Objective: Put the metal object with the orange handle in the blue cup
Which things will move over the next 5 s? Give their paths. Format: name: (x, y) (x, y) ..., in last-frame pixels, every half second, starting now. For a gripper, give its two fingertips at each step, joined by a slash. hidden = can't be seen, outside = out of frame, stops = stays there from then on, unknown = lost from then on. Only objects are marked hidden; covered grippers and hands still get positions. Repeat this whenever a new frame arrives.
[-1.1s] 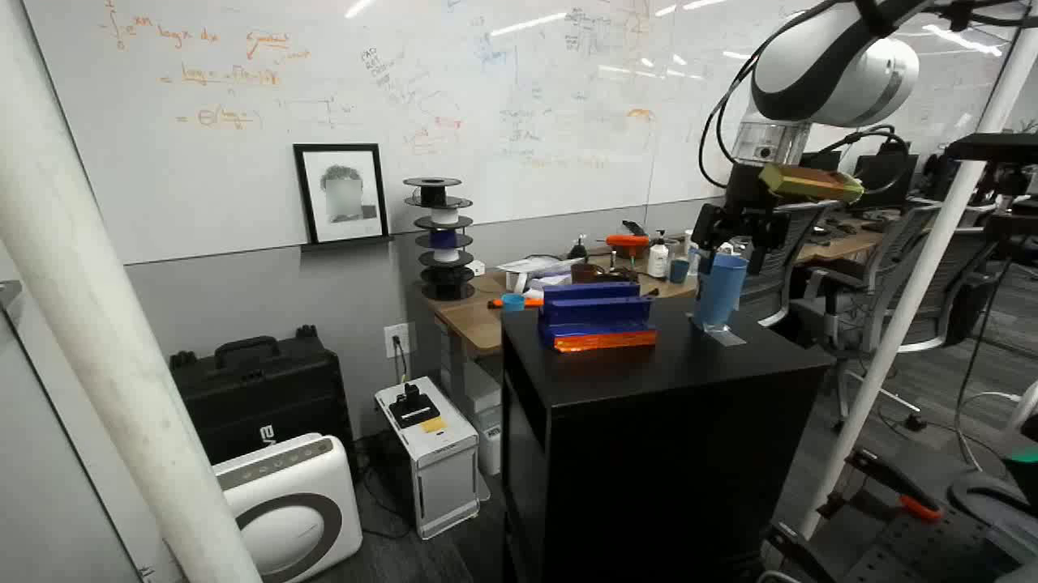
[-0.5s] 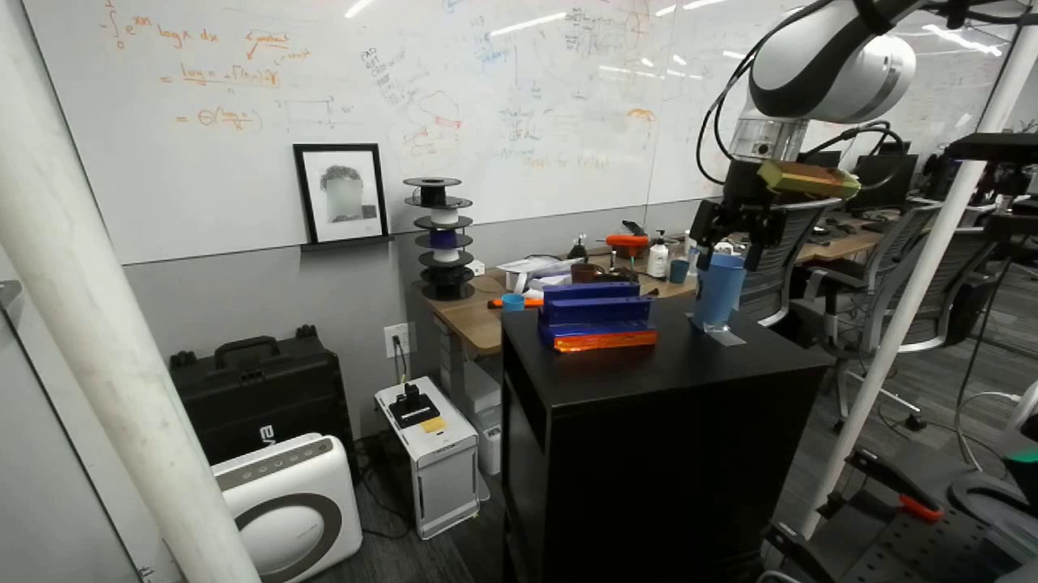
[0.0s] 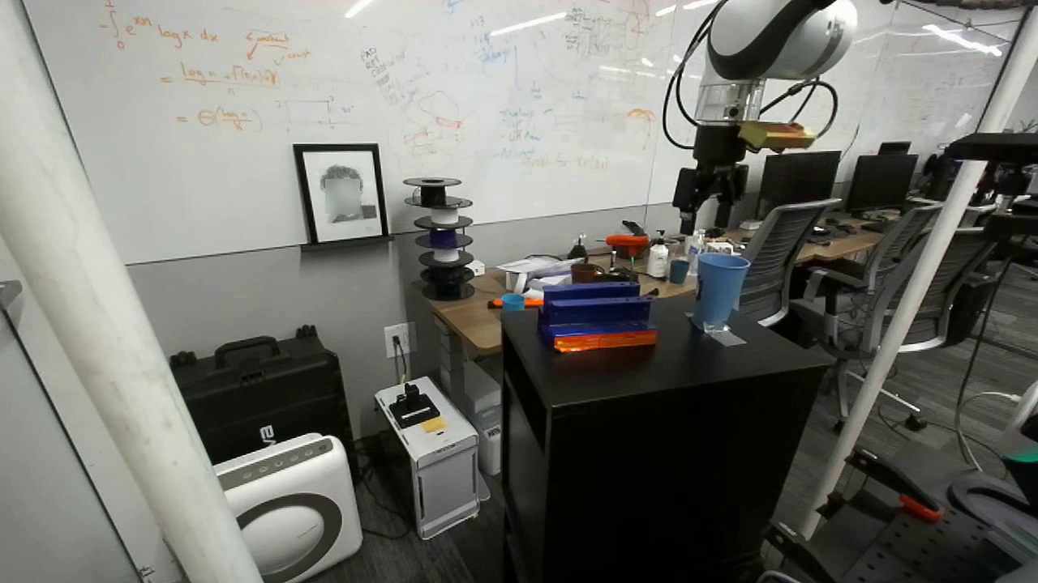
metal T-handle hex key with orange handle: (629, 269) (629, 269) (629, 269) (629, 268) (629, 266) (633, 241) (655, 202) (691, 198) (712, 202) (721, 208) (729, 221)
gripper: (720, 230)/(688, 237) (679, 223)/(657, 234) (638, 233)/(623, 245) (627, 246)/(620, 254) (630, 253)/(627, 255) (633, 229)/(631, 231) (651, 184)/(648, 186) (697, 183)/(690, 184) (717, 193)/(710, 195) (720, 171)/(712, 172) (732, 179)/(722, 181)

